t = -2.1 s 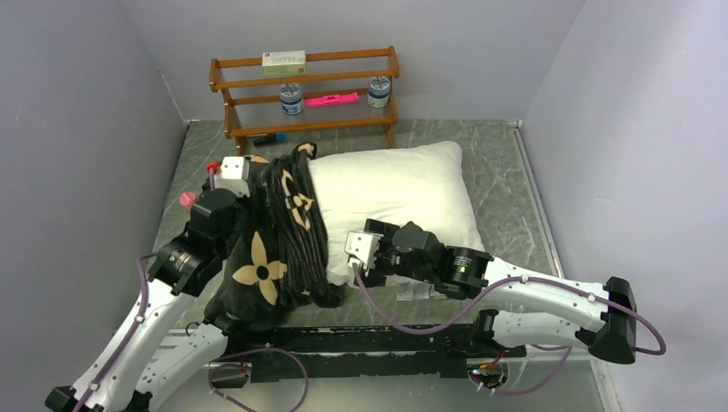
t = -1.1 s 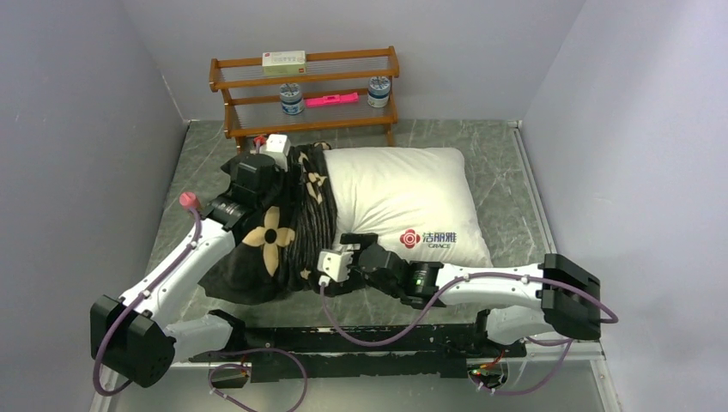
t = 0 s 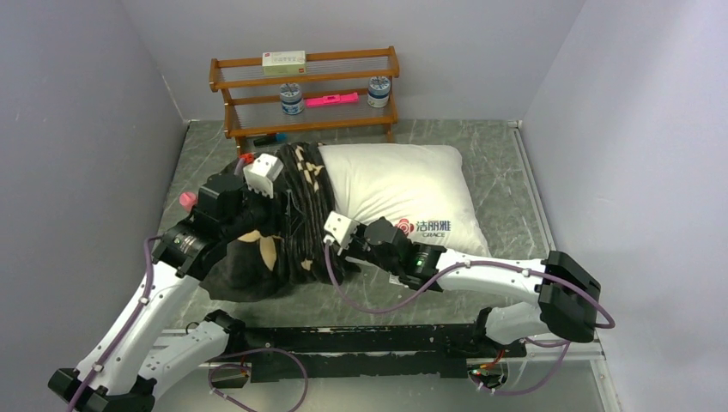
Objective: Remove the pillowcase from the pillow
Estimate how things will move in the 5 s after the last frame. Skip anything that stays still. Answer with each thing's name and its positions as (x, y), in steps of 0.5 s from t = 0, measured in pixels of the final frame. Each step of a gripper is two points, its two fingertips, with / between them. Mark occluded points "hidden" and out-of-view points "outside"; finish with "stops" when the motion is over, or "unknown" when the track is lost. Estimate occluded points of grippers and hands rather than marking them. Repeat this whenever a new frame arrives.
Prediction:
white pillow: (370, 211) (371, 209) (376, 205) (401, 196) (419, 192) stops
black pillowcase with beige flowers: (273, 223) (276, 219) (281, 216) (308, 200) (328, 191) (333, 190) stops
robot's left gripper: (284, 208)/(305, 216) (281, 234)/(297, 240) (290, 235)/(290, 235) (279, 201)/(279, 201) (272, 194)/(272, 194) (262, 197)/(268, 198) (284, 183)/(303, 190) (322, 207)/(341, 214) (331, 206)/(356, 214) (338, 207)/(338, 207) (311, 195)/(311, 195)
robot's right gripper: (342, 230)/(342, 229) (341, 221)/(342, 220) (347, 216)/(347, 216) (379, 197)/(379, 197) (401, 193)/(402, 192) (404, 196)/(405, 195) (397, 197)/(398, 197) (396, 197)/(396, 197) (395, 197)/(395, 197) (394, 198)/(394, 197) (404, 195)/(404, 194)

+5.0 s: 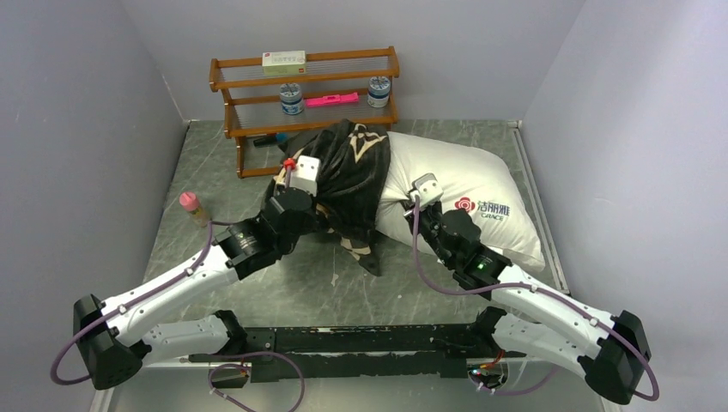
white pillow: (423, 191) (427, 196) (426, 199) (425, 199) (425, 199) (425, 200) (425, 202) (425, 205) (422, 211) (417, 218) (413, 224)
black pillowcase with beige flowers: (333, 187) (325, 188) (317, 192) (316, 192) (316, 192) (316, 192) (315, 194) (314, 196) (312, 197) stops
robot's left gripper: (308, 195)/(308, 195) (274, 190)/(274, 190) (262, 195)/(268, 195) (291, 191)/(315, 200) (318, 207)/(345, 221) (297, 204)/(318, 211) (288, 203)/(288, 203) (269, 213)/(269, 213) (272, 220)/(272, 220) (278, 229)/(279, 229) (286, 245)/(286, 245)
robot's right gripper: (405, 195)/(405, 194) (415, 196)/(415, 195) (410, 199)/(411, 199) (409, 199)/(409, 198) (407, 198)/(408, 198) (408, 198)/(408, 198) (411, 200)/(412, 199) (422, 208)/(423, 208) (420, 225)/(421, 224) (393, 194)/(416, 174) (357, 183)/(387, 168)

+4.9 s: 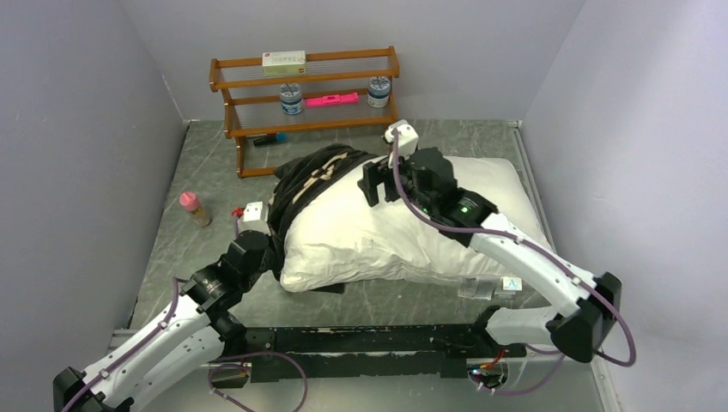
white pillow: (413, 223) (413, 227) (413, 232) (413, 235) (413, 237) (412, 239) (411, 242) (411, 244) (412, 247) (414, 250) (420, 250)
black pillowcase with beige flowers: (307, 200) (308, 201) (308, 202) (311, 204) (314, 208) (309, 211) (304, 214) (299, 217) (295, 216) (292, 214) (283, 222)
robot's left gripper: (285, 244)/(285, 244) (283, 244)/(284, 244) (273, 205)/(298, 209) (306, 168)/(335, 178) (327, 166)/(335, 169) (294, 164)/(294, 164) (287, 172)/(287, 172) (285, 176)/(285, 176) (279, 175)/(279, 175) (257, 173)/(257, 173) (235, 172)/(235, 172)
robot's right gripper: (359, 181)/(388, 166) (352, 197)/(380, 182) (356, 216)/(371, 206) (359, 223)/(366, 217) (362, 227)/(367, 223) (375, 229)/(375, 229) (367, 216)/(381, 203) (349, 203)/(371, 176) (347, 211)/(348, 207) (363, 219)/(363, 219) (378, 212)/(378, 211)

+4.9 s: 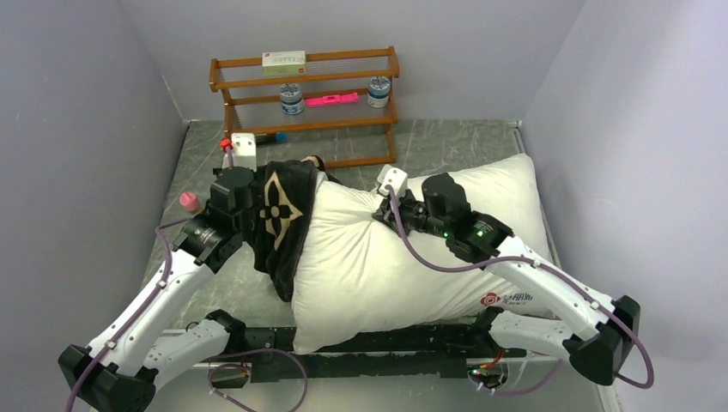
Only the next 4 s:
white pillow: (417, 252) (439, 237) (466, 227) (477, 220) stops
black pillowcase with beige flowers: (283, 222) (278, 226) (273, 225) (280, 246) (284, 257) stops
robot's left gripper: (239, 172)/(239, 172) (216, 172)/(216, 172) (200, 168)/(200, 168) (246, 173)/(246, 173) (288, 225)/(295, 226) (263, 204)/(295, 210) (208, 195)/(248, 197) (206, 209)/(244, 208) (202, 209)/(241, 207)
robot's right gripper: (375, 214)/(375, 213) (410, 189)/(411, 189) (445, 174)/(445, 174) (482, 147)/(482, 147) (468, 157)/(481, 161) (479, 147)/(514, 160) (513, 184)/(550, 199) (517, 200)/(556, 214) (511, 200)/(551, 212)

